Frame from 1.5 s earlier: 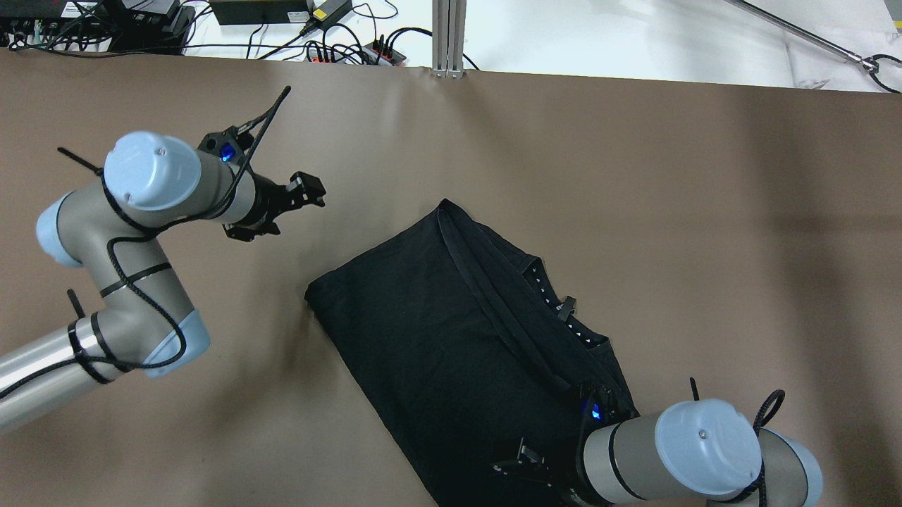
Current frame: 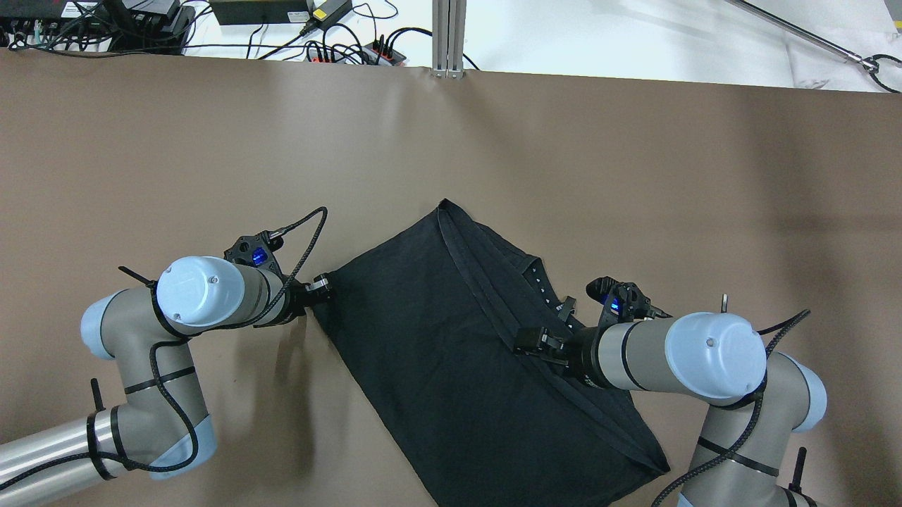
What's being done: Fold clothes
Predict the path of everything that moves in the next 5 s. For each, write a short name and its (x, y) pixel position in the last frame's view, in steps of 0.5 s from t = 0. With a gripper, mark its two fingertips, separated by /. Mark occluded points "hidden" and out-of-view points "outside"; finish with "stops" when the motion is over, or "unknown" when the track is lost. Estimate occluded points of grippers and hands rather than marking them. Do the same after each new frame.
black T-shirt: (474, 369) (476, 367) (447, 344) (419, 304) (407, 277) stops
robot's left gripper: (306, 310)/(331, 297) (318, 300)/(325, 297) (297, 245)/(298, 244) (331, 141)/(332, 140) (348, 111)/(351, 110) (314, 118)/(350, 103) (291, 115)/(332, 97) stops
robot's right gripper: (517, 351)/(562, 373) (517, 353)/(562, 374) (523, 346)/(568, 369) (525, 340)/(571, 363) (518, 330)/(565, 351) (449, 319)/(497, 326) (427, 356)/(457, 349) (458, 393)/(476, 385) (450, 405)/(468, 398) stops

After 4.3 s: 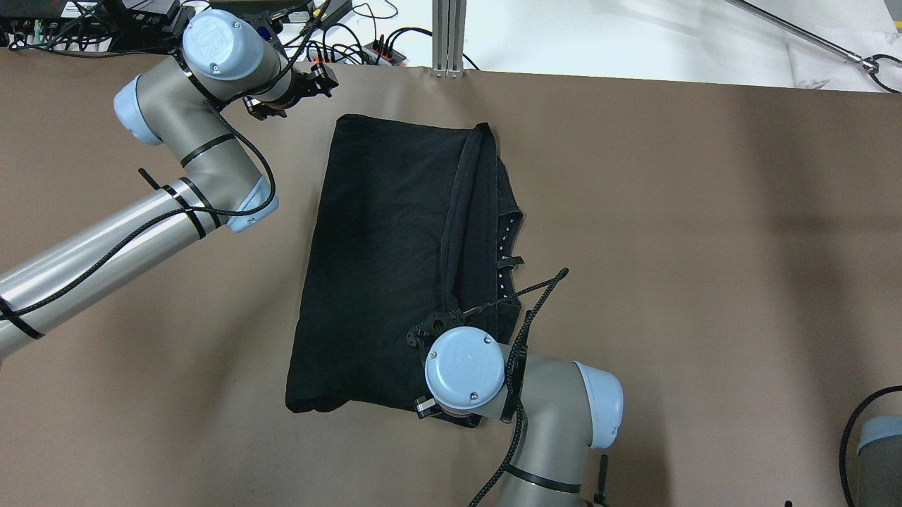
black T-shirt: (402, 272) (402, 272) (402, 272) (406, 280) (418, 306) (424, 320) stops
robot's left gripper: (288, 112)/(329, 93) (288, 113)/(330, 95) (285, 118)/(326, 100) (283, 119)/(324, 101) (283, 120)/(323, 102) (280, 123)/(321, 105) (282, 127)/(322, 108) (286, 129)/(326, 111) (289, 133)/(329, 115) stops
robot's right gripper: (450, 405)/(465, 399) (452, 405)/(465, 400) (460, 401)/(461, 400) (494, 445)/(495, 445) (515, 466)/(516, 466) (498, 439)/(520, 441) (474, 433)/(517, 467) (480, 436)/(514, 474) (475, 434)/(507, 471) (479, 438)/(502, 464) (483, 439)/(497, 454)

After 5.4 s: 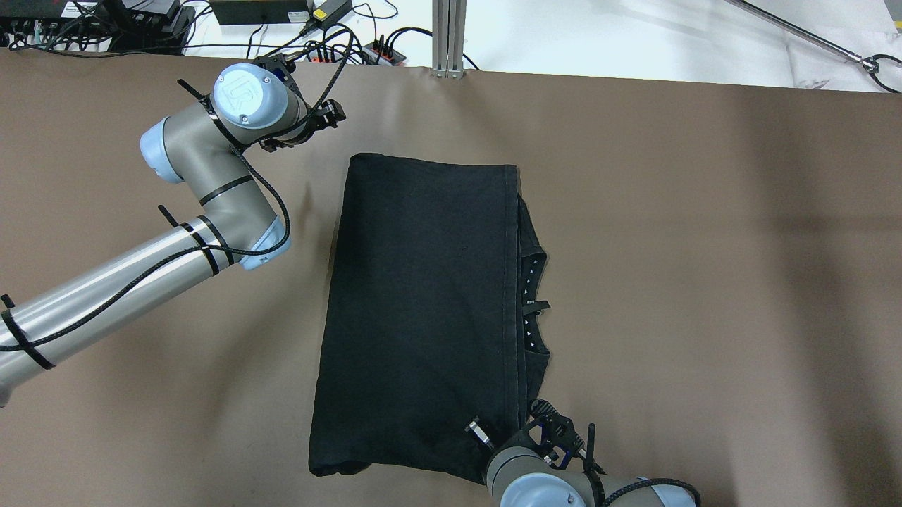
black T-shirt: (426, 320) (426, 320) (426, 320) (426, 320) (426, 320) (426, 320) (426, 320) (426, 320) (426, 320) (426, 320) (429, 299)
robot's left gripper: (295, 142)/(335, 125) (298, 144)/(338, 126) (298, 144)/(338, 126) (299, 144)/(339, 125) (301, 143)/(341, 124) (314, 166)/(352, 139) (275, 310)/(311, 276) (287, 414)/(321, 383) (302, 456)/(331, 432) (317, 454)/(324, 449) (321, 446)/(321, 445)
robot's right gripper: (480, 434)/(503, 460) (479, 434)/(506, 465) (486, 438)/(504, 459) (491, 444)/(493, 446) (492, 443)/(493, 445) (491, 445)/(492, 447) (489, 445)/(491, 447) (488, 442)/(490, 444) (489, 440)/(490, 442) (487, 439)/(489, 441) (501, 395)/(503, 398)

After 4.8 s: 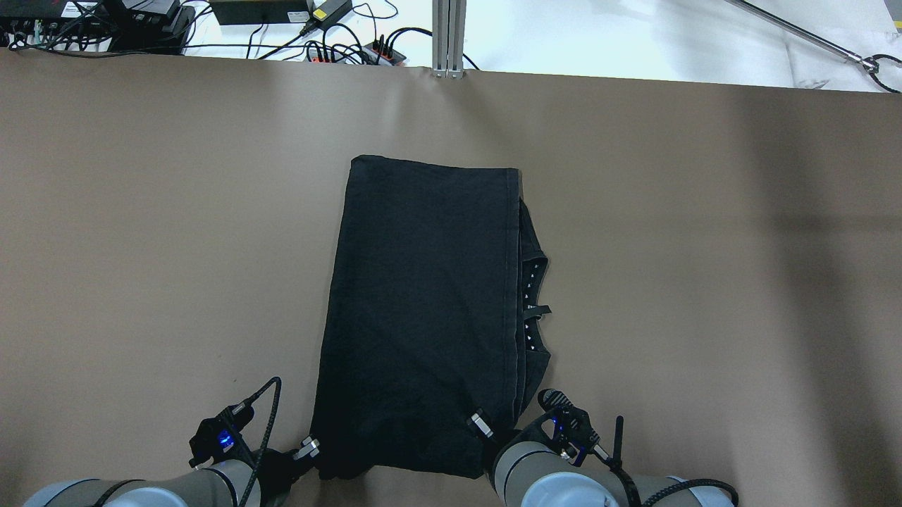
black T-shirt: (426, 320) (434, 270) (433, 243) (435, 227) (437, 215) stops
robot's left gripper: (323, 454)/(324, 453) (328, 369)/(329, 369) (340, 211)/(340, 210) (356, 149)/(357, 148) (334, 143)/(360, 120) (337, 132)/(371, 103) (373, 162)/(409, 135) (392, 164)/(429, 141) (386, 146)/(422, 123) (353, 115)/(388, 92) (256, 74)/(297, 63)
robot's right gripper: (488, 435)/(490, 437) (507, 330)/(508, 333) (486, 236)/(487, 238) (491, 177)/(493, 180) (497, 135)/(527, 165) (505, 134)/(542, 163) (529, 134)/(569, 158) (548, 142)/(588, 165) (565, 154)/(604, 177) (575, 152)/(615, 172) (622, 150)/(666, 159)

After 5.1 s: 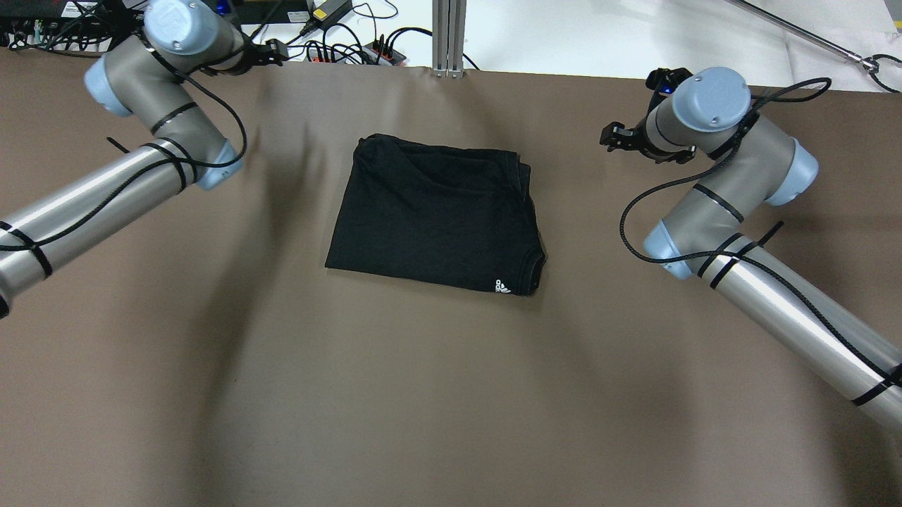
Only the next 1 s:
robot's left gripper: (216, 64)/(259, 59) (36, 33)/(89, 49) outside
robot's right gripper: (644, 146)/(690, 150) (758, 132)/(809, 117) (889, 145)/outside

